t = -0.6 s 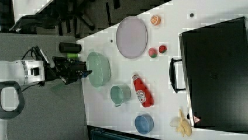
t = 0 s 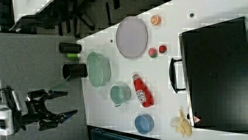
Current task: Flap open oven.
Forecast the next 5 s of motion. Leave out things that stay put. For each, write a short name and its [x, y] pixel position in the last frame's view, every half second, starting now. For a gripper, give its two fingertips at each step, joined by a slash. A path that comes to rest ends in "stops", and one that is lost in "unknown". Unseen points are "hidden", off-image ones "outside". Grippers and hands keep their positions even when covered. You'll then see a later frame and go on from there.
oven door with black handle: [183, 75] [183, 75] [183, 75] [183, 75] [183, 75] [183, 75] [183, 75] [183, 75] [181, 75] [179, 75] [178, 74]
robot gripper: [77, 111]/[68, 93] [90, 104]/[84, 92] [104, 96]/[99, 90] [123, 90]/[120, 87] [151, 84]/[147, 82] [174, 79]/[170, 78] [179, 78]/[175, 77] [184, 77]/[180, 77] [180, 76]/[177, 77] [177, 76]/[174, 76] [174, 78]/[172, 78]

